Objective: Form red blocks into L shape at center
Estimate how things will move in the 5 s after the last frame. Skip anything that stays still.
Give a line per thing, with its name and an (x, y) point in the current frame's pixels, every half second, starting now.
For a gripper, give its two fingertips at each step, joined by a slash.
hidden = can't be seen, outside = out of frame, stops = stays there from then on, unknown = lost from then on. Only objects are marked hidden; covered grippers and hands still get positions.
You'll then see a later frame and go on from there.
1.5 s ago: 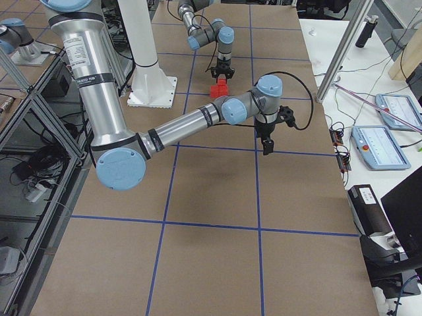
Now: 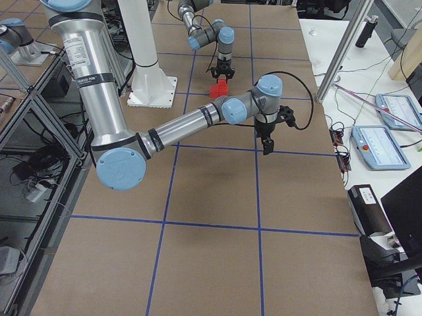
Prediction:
robot's left gripper: (227, 88)/(219, 87) (227, 88)/(219, 87) (227, 88)/(219, 88) (227, 88)/(219, 88) (227, 88)/(219, 88) (228, 89)/(220, 88) (231, 88)/(219, 88) (233, 86)/(219, 86) (235, 75)/(220, 75) (253, 54)/(239, 57) (262, 34)/(250, 39)
robot's right gripper: (259, 138)/(266, 153) (259, 138)/(266, 153) (259, 138)/(266, 153) (259, 138)/(266, 153) (259, 137)/(266, 153) (259, 137)/(266, 153) (259, 138)/(266, 154) (259, 138)/(266, 154) (259, 138)/(265, 154) (257, 142)/(264, 158) (256, 157)/(262, 176)

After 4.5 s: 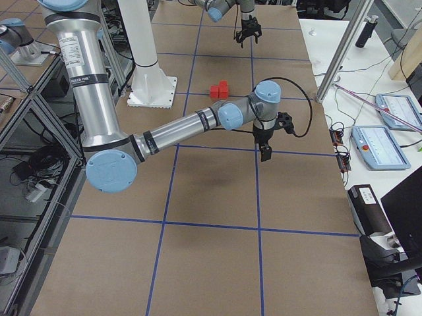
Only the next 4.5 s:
robot's left gripper: (255, 51)/(242, 55) (261, 32)/(250, 37) (250, 16)/(244, 21) outside/(236, 5) outside stops
robot's right gripper: (257, 143)/(263, 159) (255, 160)/(262, 178) (240, 184)/(246, 206) (231, 196)/(235, 218) stops

